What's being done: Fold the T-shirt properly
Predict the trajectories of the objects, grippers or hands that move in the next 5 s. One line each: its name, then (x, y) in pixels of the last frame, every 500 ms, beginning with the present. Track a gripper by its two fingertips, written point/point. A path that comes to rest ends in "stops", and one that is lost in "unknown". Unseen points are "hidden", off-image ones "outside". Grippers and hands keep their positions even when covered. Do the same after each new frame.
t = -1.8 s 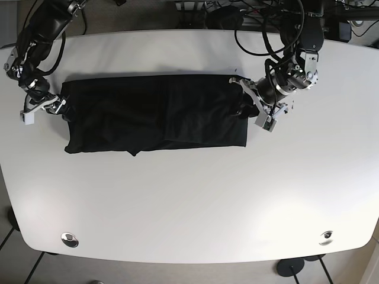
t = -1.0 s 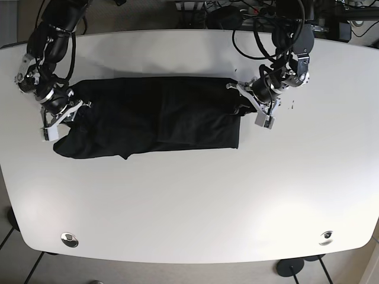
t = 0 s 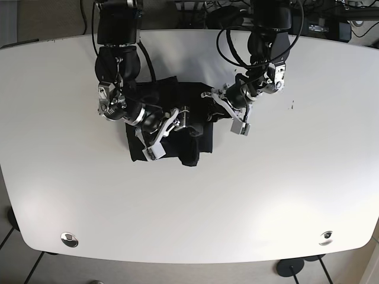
black T-shirt: (170, 121) (172, 120) (172, 119) (173, 118) (180, 127) (197, 149) (209, 150) (249, 143) (366, 113) (371, 107) (370, 107)
robot's left gripper: (212, 119)/(206, 118) (272, 136)/(266, 136) (288, 134)/(282, 133) (192, 109)/(186, 104) (205, 125)/(199, 121) (236, 169)/(230, 165) (207, 168)/(188, 162) (267, 149)/(250, 144) outside/(367, 104) (362, 148)/(347, 140) (259, 156)/(241, 146)
robot's right gripper: (197, 134)/(178, 141) (179, 124)/(154, 134) (234, 88)/(211, 105) (136, 159)/(129, 161) (135, 152)/(132, 152) (159, 128)/(157, 129) (154, 125)/(151, 126) (148, 129)/(145, 130) (150, 129)/(147, 130) (143, 127)/(140, 128) (107, 125)/(104, 126)

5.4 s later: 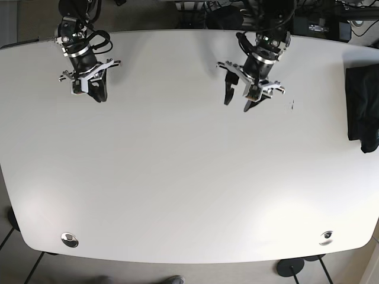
grey T-shirt: hidden hidden (169, 178) (170, 178) (173, 180) (174, 180) (172, 155) (169, 124) (170, 124) (160, 133) (135, 155)
robot's left gripper: (248, 113)/(231, 107) (257, 43)/(244, 40) (267, 77)/(246, 73) (267, 108)/(246, 105) (268, 112)/(247, 108) (268, 116)/(248, 113) (273, 116)/(252, 114) (277, 121)/(256, 118) (277, 123)/(256, 121) (281, 124)/(261, 122) (266, 125)/(245, 121)
robot's right gripper: (104, 101)/(101, 102) (100, 46)/(96, 47) (99, 77)/(96, 77) (134, 140)/(110, 148) (151, 152)/(147, 154) (151, 110)/(146, 113) (161, 150)/(149, 155) (165, 88)/(150, 98) (133, 163)/(111, 170) (140, 166)/(133, 167) (110, 192)/(108, 192)

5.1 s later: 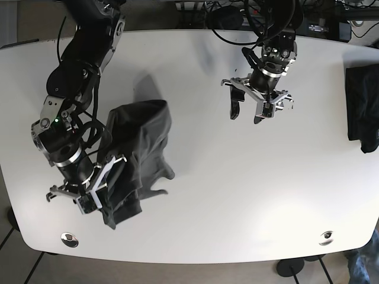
black T-shirt: (370, 107) (370, 107) (375, 147) hidden hidden hidden hidden hidden hidden hidden hidden
grey T-shirt: (130, 160) (116, 216) (131, 228) (136, 225) (141, 225) (142, 225) (131, 224) (133, 224) (145, 226) (168, 228) (191, 231)
robot's left gripper: (259, 125)/(239, 121) (259, 127)/(238, 123) (228, 140)/(208, 133) (165, 166)/(140, 152) (171, 166)/(147, 152) (169, 174)/(169, 173) (206, 167)/(194, 164) (166, 169)/(148, 161) (171, 174)/(169, 173) (248, 195)/(247, 195) (349, 283)/(348, 283)
robot's right gripper: (106, 206)/(104, 207) outside outside outside outside outside outside outside outside outside outside

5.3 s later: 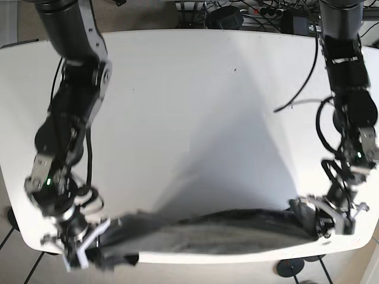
grey T-shirt: (204, 233) (193, 149) (198, 126) (198, 125) (197, 125) (195, 125) (194, 125) (194, 125) (194, 124) (193, 122) (193, 151)
robot's left gripper: (323, 243)/(322, 243) (298, 115)/(297, 115) (311, 86)/(307, 85) (320, 124)/(303, 121) (316, 113)/(299, 109) (317, 117)/(301, 114) (318, 118)/(301, 115) (352, 152)/(333, 156) (329, 148)/(312, 153) (303, 149)/(302, 149) (323, 167)/(322, 167)
robot's right gripper: (99, 265)/(97, 265) (79, 121)/(77, 121) (86, 89)/(81, 88) (117, 134)/(89, 136) (102, 146)/(100, 145) (89, 151)/(86, 151) (88, 149)/(68, 143) (105, 149)/(87, 143) (100, 144)/(98, 144) (99, 145)/(98, 144) (80, 153)/(79, 153)

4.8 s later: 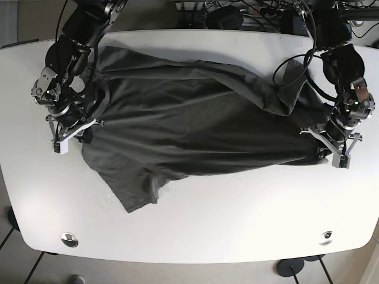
grey T-shirt: (192, 121) (195, 195) (192, 185) (189, 155) (193, 124) (193, 122) (193, 116) (193, 109) (193, 105) stops
robot's left gripper: (320, 161)/(320, 161) (329, 234)/(328, 234) outside (312, 139)/(311, 139) (327, 101)/(322, 99) (354, 108)/(338, 104) (318, 97)/(313, 95) (319, 82)/(315, 79) (333, 128)/(317, 122) (339, 151)/(322, 148) (341, 142)/(320, 146)
robot's right gripper: (88, 142)/(86, 142) (66, 214)/(65, 213) outside (86, 117)/(85, 117) (87, 82)/(81, 82) (92, 83)/(68, 85) (100, 74)/(96, 74) (97, 60)/(92, 60) (96, 134)/(73, 134) (116, 150)/(99, 149) (108, 147)/(107, 147)

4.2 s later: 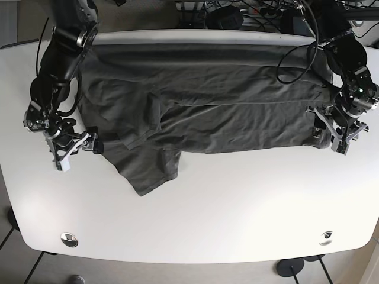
grey T-shirt: (193, 105) (194, 105) (195, 105) (195, 105) (199, 99) (199, 84) (198, 80) (198, 79) (198, 79) (195, 79) (193, 84)
robot's left gripper: (333, 143)/(317, 138) (346, 153)/(323, 155) (339, 140)/(319, 144) (322, 154)/(321, 154) (332, 145)/(331, 145) (337, 105)/(336, 105) (345, 116)/(331, 112) (312, 104)/(299, 99) (317, 100)/(305, 95) (315, 98)/(303, 95) (319, 110)/(306, 105)
robot's right gripper: (99, 151)/(76, 151) (111, 147)/(109, 147) (108, 147)/(107, 147) (103, 158)/(102, 158) (85, 145)/(83, 145) (85, 95)/(83, 96) (92, 105)/(64, 108) (114, 123)/(91, 123) (112, 125)/(111, 125) (85, 83)/(84, 83) (83, 72)/(64, 71)

